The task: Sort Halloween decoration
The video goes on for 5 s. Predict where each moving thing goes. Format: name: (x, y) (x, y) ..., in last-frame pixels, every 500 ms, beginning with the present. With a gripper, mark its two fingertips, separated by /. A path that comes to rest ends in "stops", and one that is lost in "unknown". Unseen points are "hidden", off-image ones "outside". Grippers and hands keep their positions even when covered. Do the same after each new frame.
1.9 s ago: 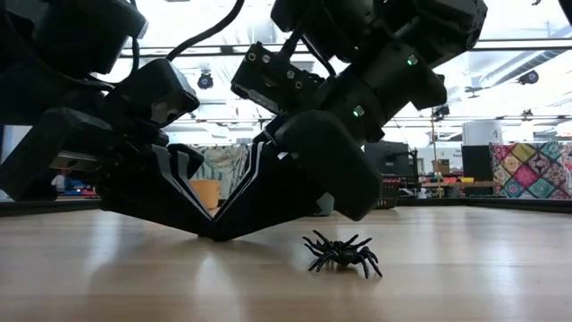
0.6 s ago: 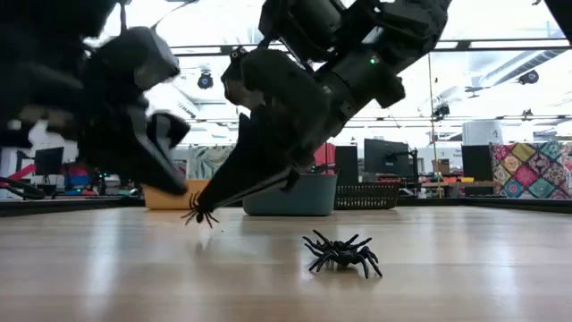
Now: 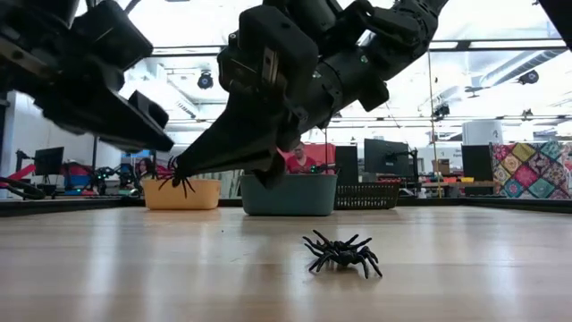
black toy spider: (177, 177) (172, 173) (168, 167) (167, 156) (167, 149) hidden hidden hidden hidden hidden hidden
robot's left gripper: (167, 146)/(159, 143) (180, 196)/(161, 193) (170, 197)/(169, 197) (162, 203)/(162, 203) (177, 146)/(177, 146) (175, 140)/(175, 140) (178, 171)/(178, 171) (174, 176)/(176, 175) (202, 124)/(204, 121) (209, 62)/(209, 57) (209, 70)/(209, 65)
robot's right gripper: (188, 163)/(188, 163) (183, 153)/(183, 153) (180, 147)/(182, 152) (187, 135)/(193, 154) (256, 75)/(260, 94) (268, 80)/(272, 97) (271, 87)/(274, 104) (279, 94)/(282, 111) (292, 64)/(296, 91) (409, 109)/(417, 133) outside

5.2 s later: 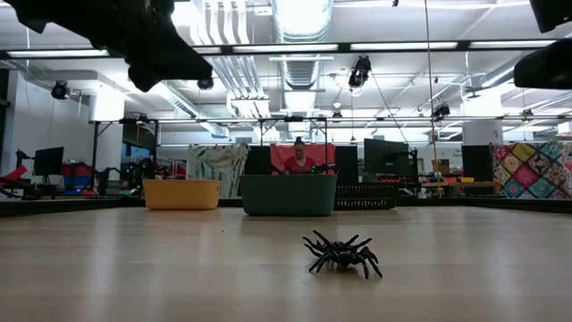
robot's left gripper: (210, 75)/(211, 71) (211, 78)/(212, 74) (214, 73)/(215, 69) (220, 69)/(222, 64) (225, 76)/(226, 72) (225, 76)/(226, 71) (225, 75)/(227, 71) (225, 76)/(227, 71) (227, 82)/(228, 78) (228, 77)/(229, 72) (206, 11)/outside
robot's right gripper: outside outside outside (430, 152)/(430, 152) (353, 143)/(353, 143) (362, 167)/(363, 167) (360, 166)/(362, 166) (351, 152)/(358, 152) (328, 114)/(333, 116) (323, 88)/(326, 92) (353, 1)/(350, 14)

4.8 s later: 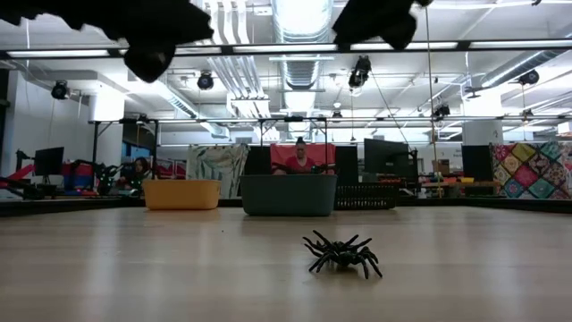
black toy spider: (338, 248) (338, 248) (338, 248) (312, 236) (305, 232) (321, 237) (328, 240) (328, 238) (322, 234) (312, 227) (304, 220)
black toy spider: (345, 259) (345, 259) (345, 259) (326, 252) (313, 248) stops
robot's left gripper: (213, 37)/(211, 28) (215, 23)/(211, 11) outside outside (245, 44)/(242, 32) (275, 126)/(276, 121) (299, 194)/(302, 194) (299, 217)/(303, 218) (301, 233)/(305, 235) stops
robot's right gripper: (335, 41)/(336, 50) (379, 13)/(372, 27) (382, 136)/(371, 140) (333, 246)/(332, 244) (321, 175)/(321, 175) (346, 184)/(347, 185) (365, 208)/(357, 206) (344, 203)/(341, 203) (344, 243)/(345, 239) (331, 242)/(331, 236) (321, 233)/(319, 226)

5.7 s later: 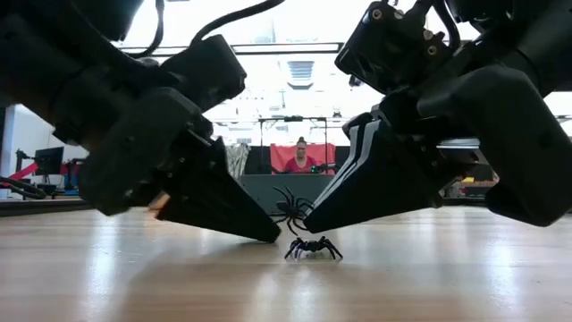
black toy spider: (293, 210) (286, 164) (277, 74) (262, 120) (222, 165) (181, 210) (181, 210) (181, 210) (181, 210) (181, 210) (184, 206)
robot's left gripper: (277, 231)/(279, 234) (224, 173)/(222, 174) (180, 29)/(173, 22) (161, 30)/(160, 28) (143, 37)/(143, 32) (144, 41)/(144, 36) (172, 79)/(173, 77) (178, 172)/(180, 172) (182, 192)/(187, 198) (180, 213)/(184, 217) (182, 209)/(182, 209)
robot's right gripper: (312, 220)/(312, 220) (305, 179)/(305, 179) (293, 91)/(293, 91) (274, 120)/(274, 120) (238, 147)/(238, 147) (281, 138)/(281, 138) (295, 109)/(295, 109) (313, 108)/(313, 108) stops

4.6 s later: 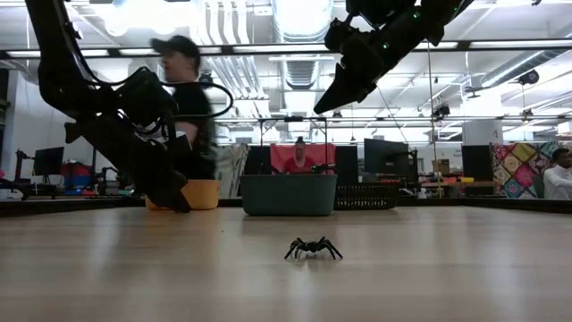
black toy spider: (181, 210) (184, 205) (178, 177) (175, 163) (178, 171) hidden hidden hidden hidden hidden hidden
robot's left gripper: (180, 214)/(183, 217) (188, 203)/(188, 203) (198, 141)/(198, 141) (172, 163)/(172, 163) (176, 166)/(181, 166) (207, 109)/(211, 105) (196, 43)/(197, 32) (214, 10)/outside (236, 15)/(238, 5) (234, 19)/(236, 11) (234, 20)/(236, 11)
robot's right gripper: (317, 111)/(317, 111) (316, 111)/(316, 111) (316, 111)/(316, 111) (316, 111)/(316, 111) (317, 111)/(317, 111) (315, 96)/(315, 96) (331, 81)/(331, 81) (379, 114)/(379, 114) (370, 186)/(369, 186) (319, 170)/(309, 176) (323, 272)/(315, 259)

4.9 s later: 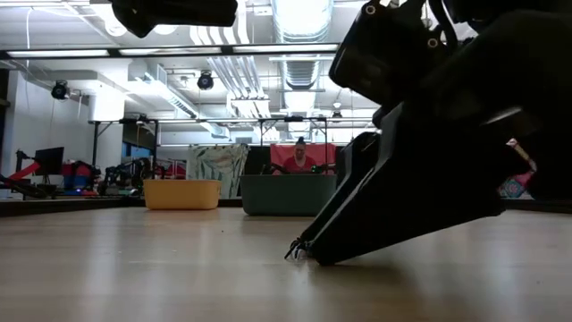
black toy spider: (310, 248) (293, 241) (271, 184) (235, 56) (212, 95) (200, 144) hidden hidden hidden hidden hidden
robot's left gripper: (234, 20)/(236, 12) (232, 27)/(234, 18) (223, 47)/(225, 39) (179, 60)/(176, 58) (158, 50)/(158, 48) (152, 37)/(153, 35) (150, 50)/(151, 48) (151, 63)/(151, 61) (149, 54)/(149, 52) (141, 84)/(141, 82) (137, 91)/(136, 90)
robot's right gripper: (323, 261)/(314, 249) (313, 257)/(311, 254) (284, 194)/(284, 194) (248, 68)/(248, 68) (220, 94)/(220, 94) (210, 138)/(211, 138) (197, 153)/(203, 156) (177, 112)/(183, 118) (158, 48)/(161, 52) (155, 13)/(156, 17) outside

